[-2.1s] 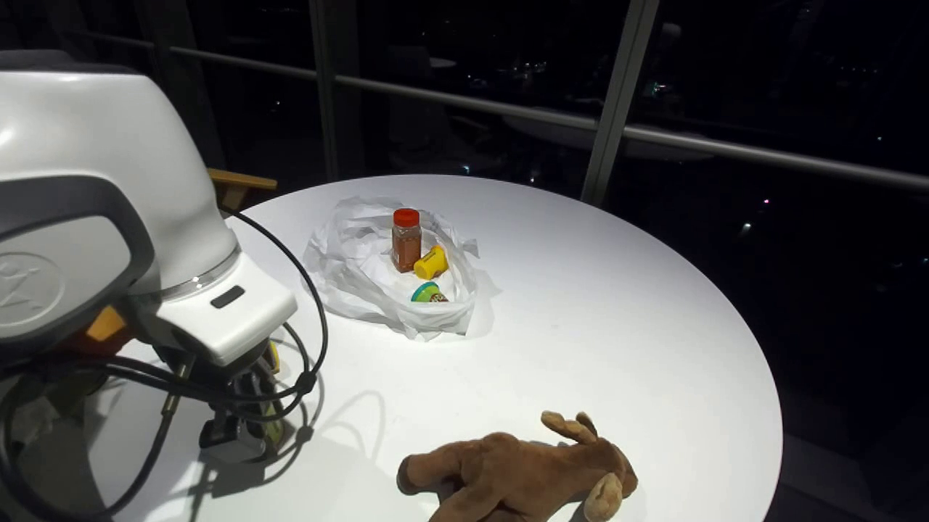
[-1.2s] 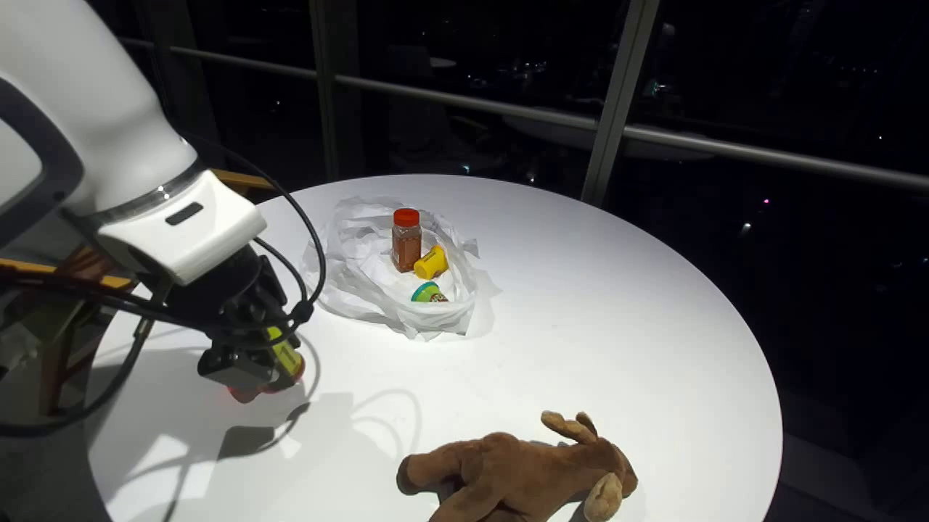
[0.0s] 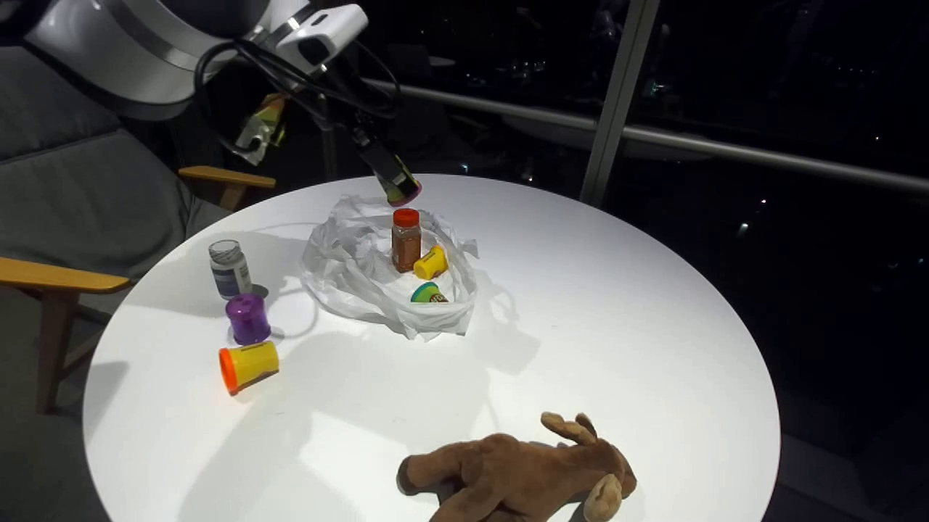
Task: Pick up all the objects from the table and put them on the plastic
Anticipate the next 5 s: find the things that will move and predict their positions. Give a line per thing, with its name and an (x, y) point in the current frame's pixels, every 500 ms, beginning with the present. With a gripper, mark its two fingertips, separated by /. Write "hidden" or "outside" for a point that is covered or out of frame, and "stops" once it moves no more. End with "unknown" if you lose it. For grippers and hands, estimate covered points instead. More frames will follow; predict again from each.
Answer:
yellow-green tub with pink lid: (398, 183) (416, 220) (409, 280) stops
gripper: (412, 190)/(406, 179) (434, 221)/(426, 210) (427, 234)/(413, 215) (358, 225)/(346, 208) (270, 239)/(266, 220) (261, 281)/(251, 260) (291, 304)/(265, 282) (286, 321)/(255, 300) (283, 313)/(252, 292) (265, 322)/(241, 297) (249, 331)/(229, 304)

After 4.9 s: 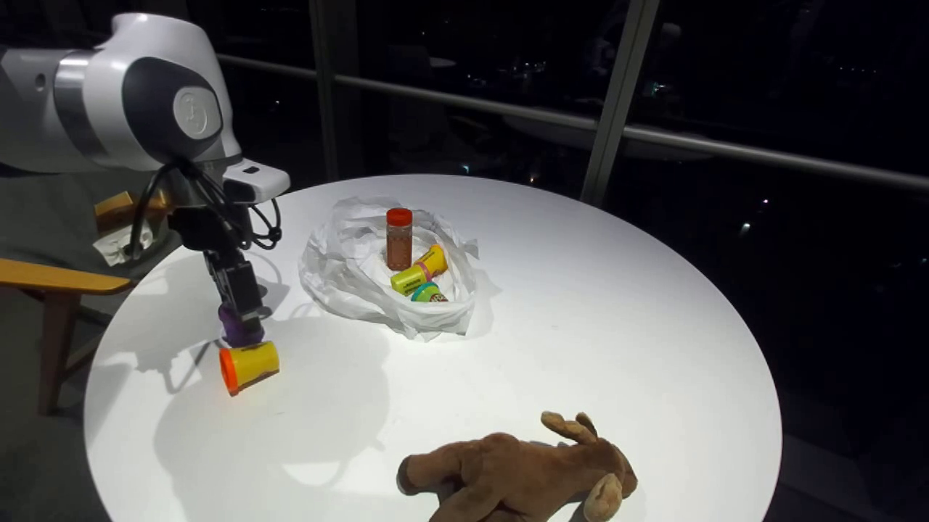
purple tub: (241, 323) (243, 322) (246, 303) (272, 229) (337, 152) (371, 159) (378, 185) (402, 220) (409, 228) stops
gripper: (251, 330)/(231, 303) (243, 332)/(230, 314) (243, 316)/(233, 302) (261, 228)/(252, 215) (345, 152)/(333, 143) (377, 165)/(364, 156) (383, 194)/(370, 186) (405, 221)/(383, 208) (392, 221)/(365, 206) (324, 215)/(299, 201) (265, 222)/(254, 204)

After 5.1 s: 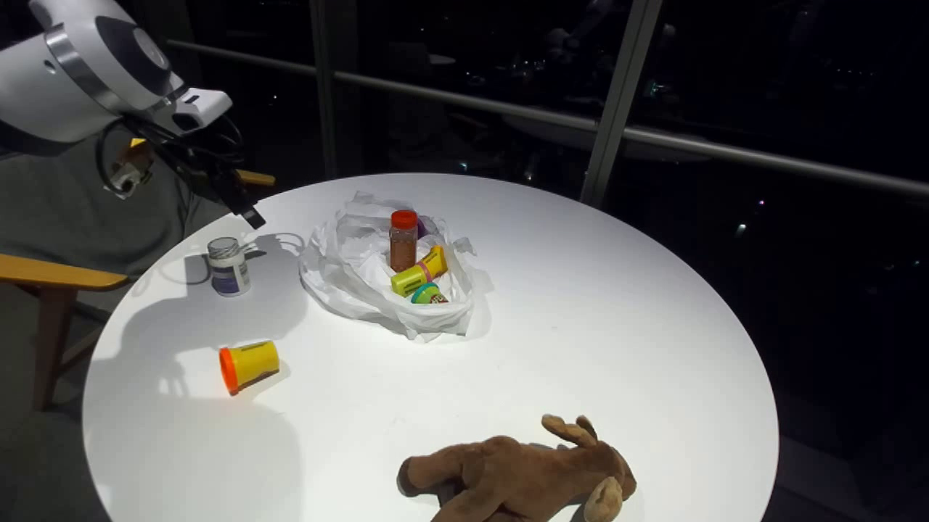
white pill bottle with blue label: (229, 270) (229, 270) (229, 270) (229, 270) (224, 270) (222, 269) (224, 262) (226, 208) (300, 182) (391, 162) (409, 194)
gripper: (260, 222)/(252, 203) (253, 189)/(261, 176) (255, 187)/(261, 179) (275, 235)/(264, 222) (261, 268)/(240, 250) (240, 282)/(216, 262) (233, 284)/(219, 272) (234, 237)/(224, 224) (289, 143)/(282, 130) (405, 162)/(401, 150) (413, 212)/(410, 201)

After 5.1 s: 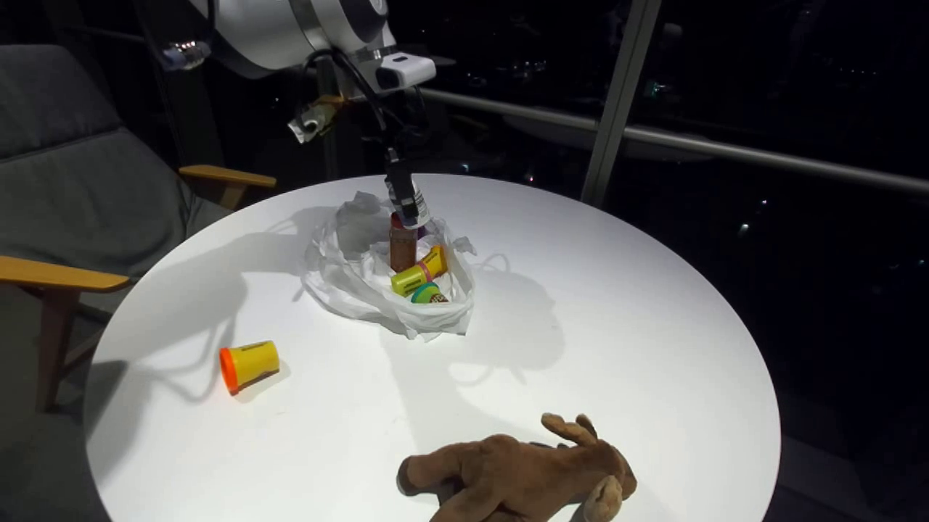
white pill bottle with blue label: (409, 200) (401, 248) (379, 267) stops
spice jar with red lid: (404, 241) (402, 238) (389, 235) (362, 242) stops
gripper: (414, 217)/(410, 206) (424, 249)/(419, 234) (405, 241)/(397, 224) (309, 220)/(318, 216) (249, 184)/(267, 193) (245, 191)/(264, 199) (259, 197)/(260, 201) (276, 220)/(272, 217) (276, 228)/(271, 224) (286, 273)/(269, 261) (279, 328)/(252, 302)

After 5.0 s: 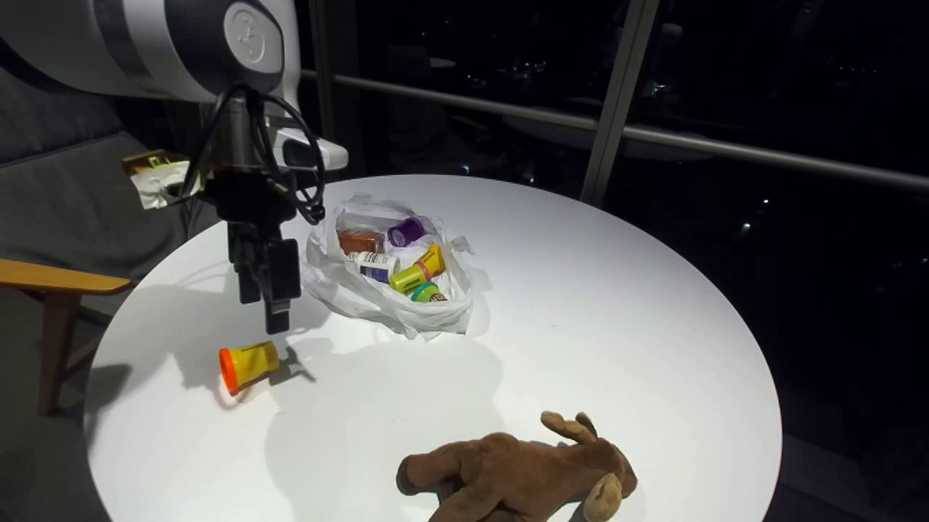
yellow tub with orange lid: (248, 367) (248, 367) (248, 367) (270, 303) (292, 238) (330, 181) (373, 178) (394, 210) (409, 229) (415, 238) (421, 245)
gripper: (279, 328)/(252, 302) (280, 364)/(257, 327) (247, 391)/(234, 349) (252, 369)/(246, 347) (255, 293)/(252, 271) (348, 191)/(342, 172) (368, 193)/(364, 177) (409, 223)/(405, 208) (395, 255)/(390, 241) (398, 259)/(388, 234) (437, 261)/(425, 229)

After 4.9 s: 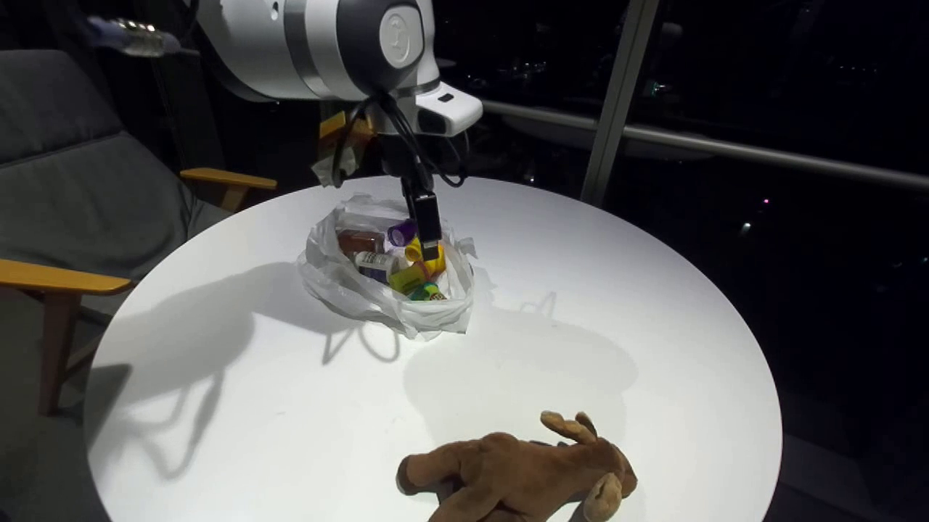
brown plush moose: (518, 477) (518, 477) (518, 477) (518, 477) (518, 477) (509, 468) (443, 354) (397, 216) (388, 126) (404, 150) (402, 216)
gripper: (432, 258)/(420, 226) (468, 335)/(457, 296) (493, 470)/(478, 406) (528, 494)/(495, 424) (526, 486)/(492, 427) (496, 474)/(485, 453) (420, 351)/(419, 344) (365, 211)/(365, 206) (357, 115)/(357, 110) (391, 142)/(391, 135) (375, 220)/(375, 214)

